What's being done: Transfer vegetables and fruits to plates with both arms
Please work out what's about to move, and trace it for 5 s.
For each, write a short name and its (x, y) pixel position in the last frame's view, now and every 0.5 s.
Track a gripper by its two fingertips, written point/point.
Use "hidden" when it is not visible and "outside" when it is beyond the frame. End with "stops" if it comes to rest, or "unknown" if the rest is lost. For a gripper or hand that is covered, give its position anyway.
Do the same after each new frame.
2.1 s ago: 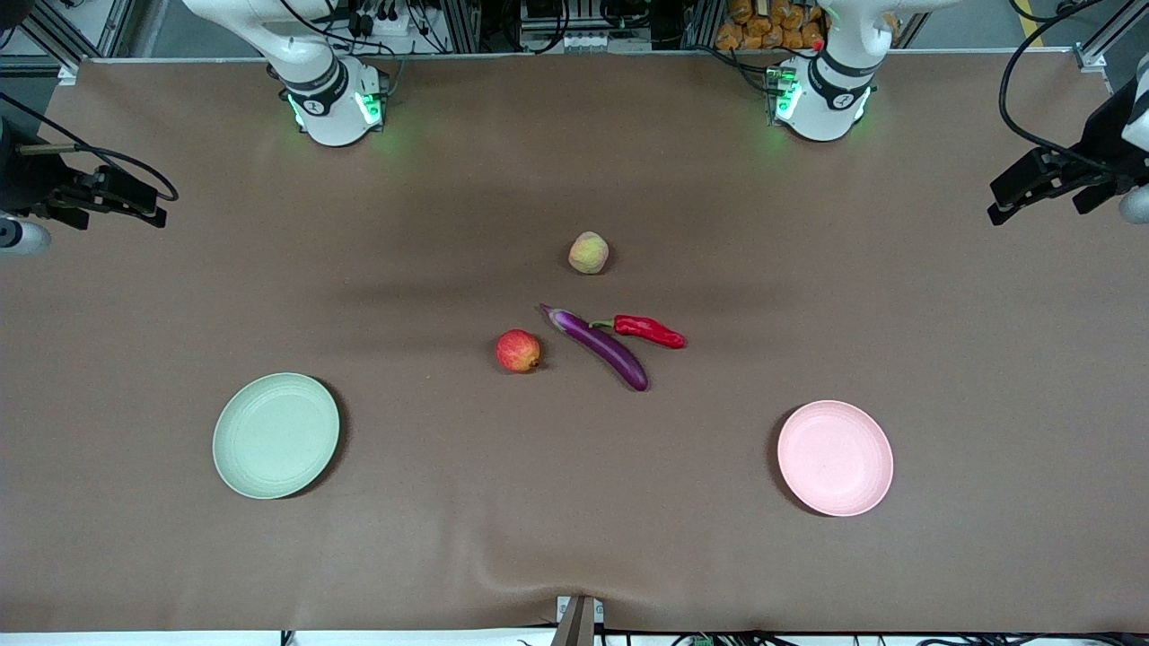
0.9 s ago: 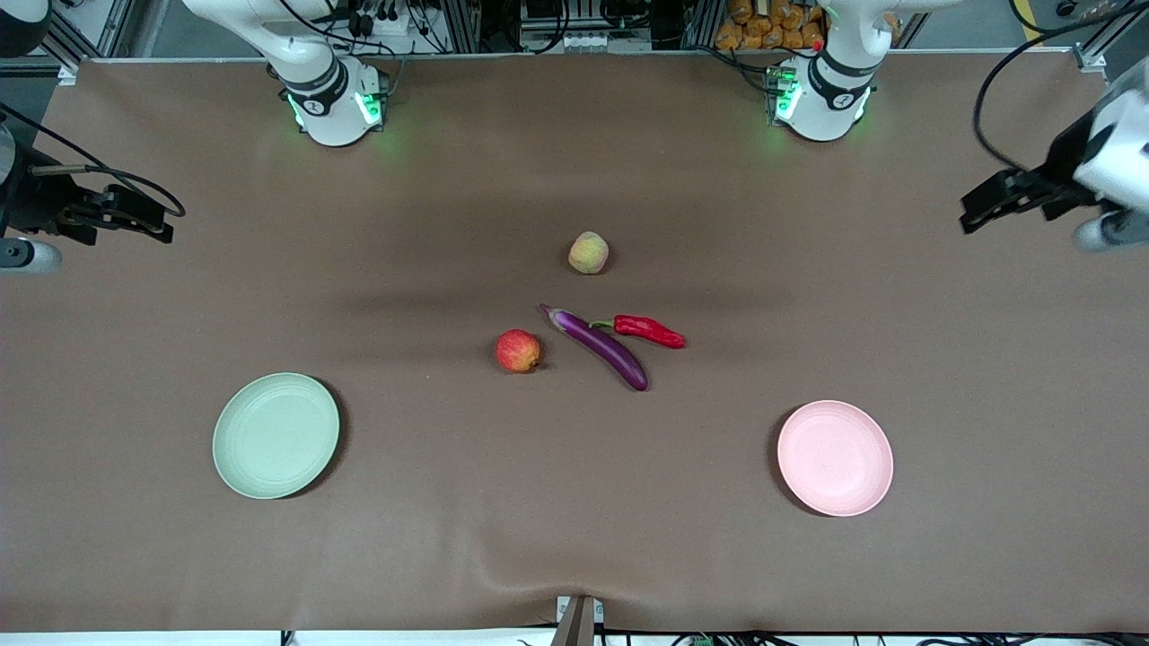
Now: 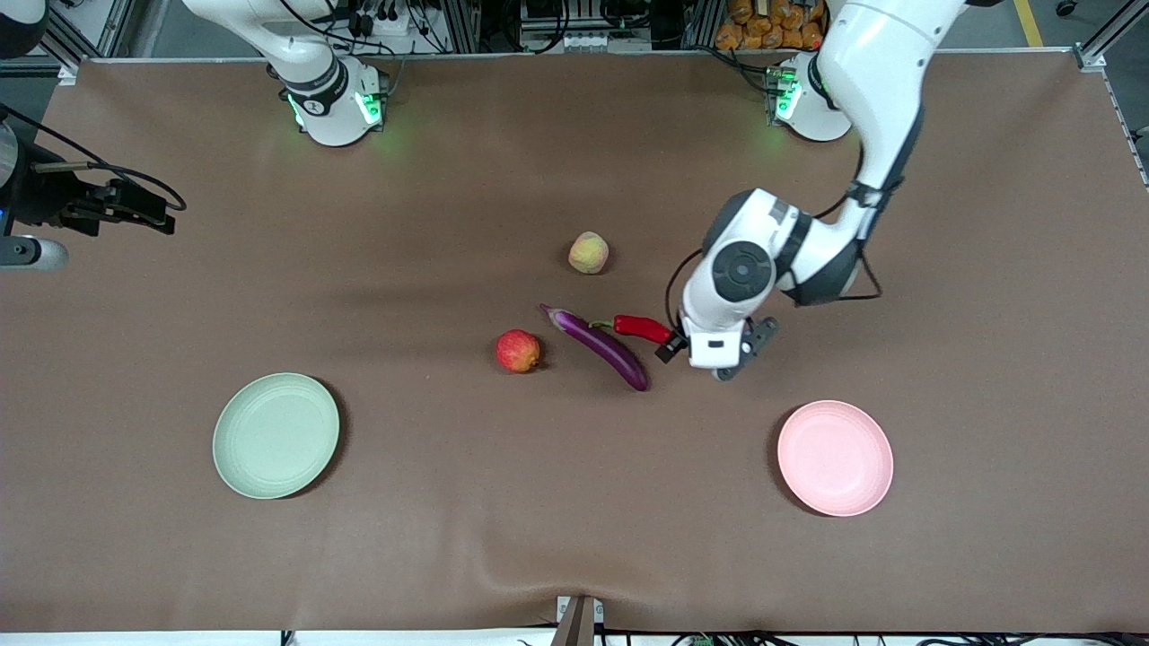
red chili pepper: (644, 330) (644, 330) (645, 330) (680, 354) (749, 388) (820, 422) (843, 440) stops
robot's left gripper: (667, 351)/(699, 316) (650, 355)/(670, 317) (652, 348)/(662, 329) (687, 370)/(695, 357) (844, 420)/(853, 407) (864, 455)/(873, 443) (851, 474)/(873, 444) (715, 452)/(739, 411) (615, 394)/(636, 352) (589, 371)/(610, 332) (598, 367)/(610, 346)
robot's right gripper: (102, 229)/(171, 228) (102, 232)/(172, 230) (107, 232)/(177, 230) (112, 233)/(179, 231) (116, 237)/(183, 235) (171, 253)/(237, 257) (247, 268)/(308, 280) (360, 278)/(414, 301) (439, 315)/(482, 344) (474, 342)/(510, 371) (487, 339)/(519, 365)

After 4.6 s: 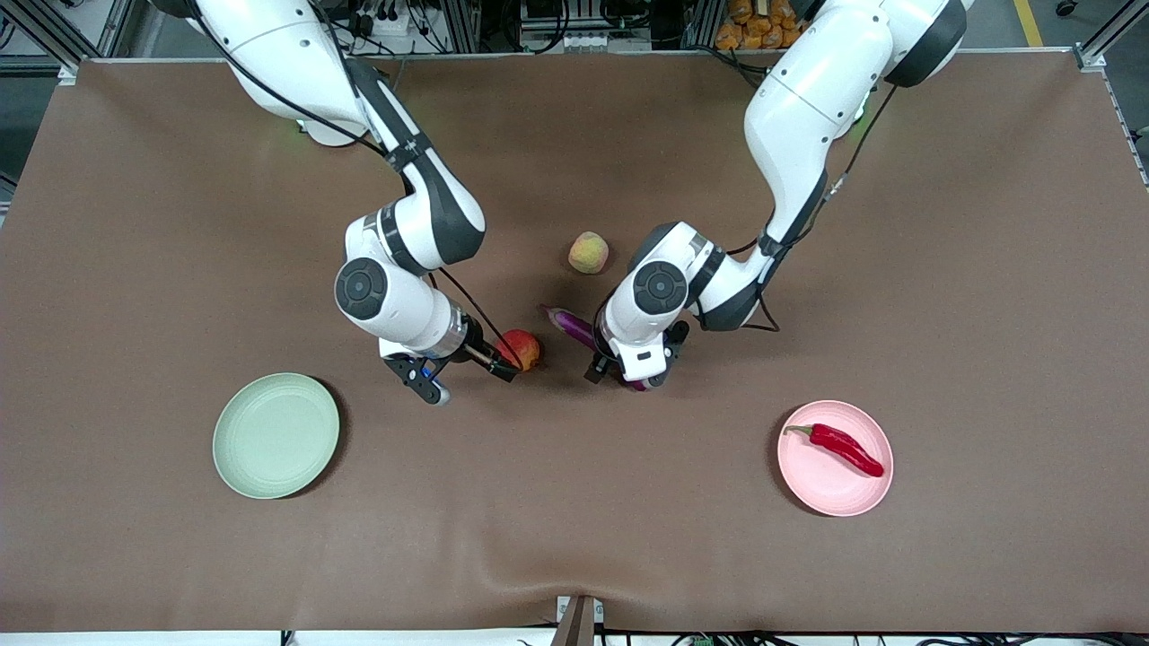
purple eggplant: (601, 346) (618, 368) (712, 410) (828, 446) (867, 451) (859, 454) (852, 461) stops
red pomegranate: (519, 352) (519, 352) (499, 361) (402, 381) (284, 415) (271, 442) (289, 452) stops
yellow-pink peach: (589, 253) (589, 253) (589, 253) (589, 253) (589, 253) (589, 253) (589, 253) (589, 253) (589, 253) (585, 252) (553, 269)
robot's left gripper: (593, 371)/(613, 334) (602, 369)/(611, 352) (706, 429)/(714, 412) (835, 468)/(844, 451) (871, 469)/(879, 453) (858, 469)/(864, 452) (852, 483)/(857, 466) (849, 490)/(858, 463) (851, 495)/(866, 453) (877, 456)/(909, 416) (931, 351)/(996, 336)
robot's right gripper: (477, 343)/(512, 371) (493, 339)/(525, 364) (510, 341)/(538, 364) (398, 365)/(430, 384) (246, 406)/(284, 412) (261, 421)/(303, 426) (386, 358)/(428, 377) (552, 268)/(590, 295) (579, 223)/(614, 250) (571, 234)/(600, 256) (556, 250)/(581, 272)

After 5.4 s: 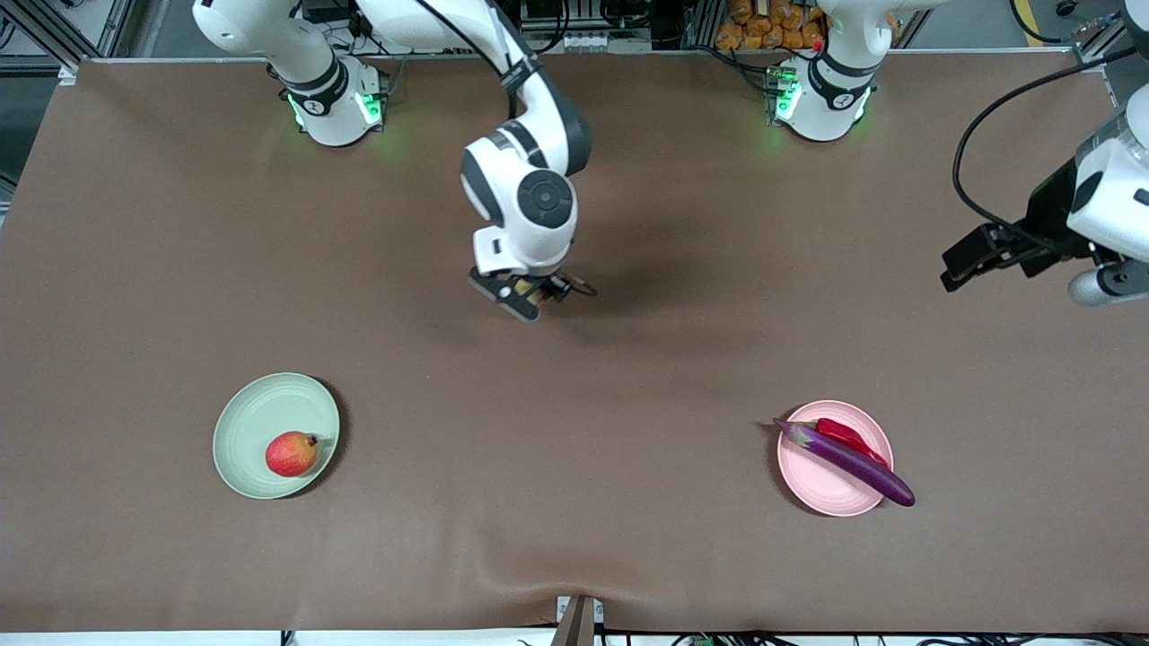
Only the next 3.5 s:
yellow-pink peach: (526, 285) (352, 379) (261, 437) (246, 447) stops
robot's left gripper: (948, 289)/(1020, 276) (974, 253)/(1046, 235) (976, 213)/(1048, 195) (973, 196)/(1046, 178) stops
robot's right gripper: (514, 272)/(545, 293) (337, 374)/(380, 386) (230, 440)/(276, 442) (212, 446)/(268, 446) (215, 425)/(276, 425) (184, 357)/(248, 357) (92, 276)/(157, 274) (61, 226)/(133, 223)

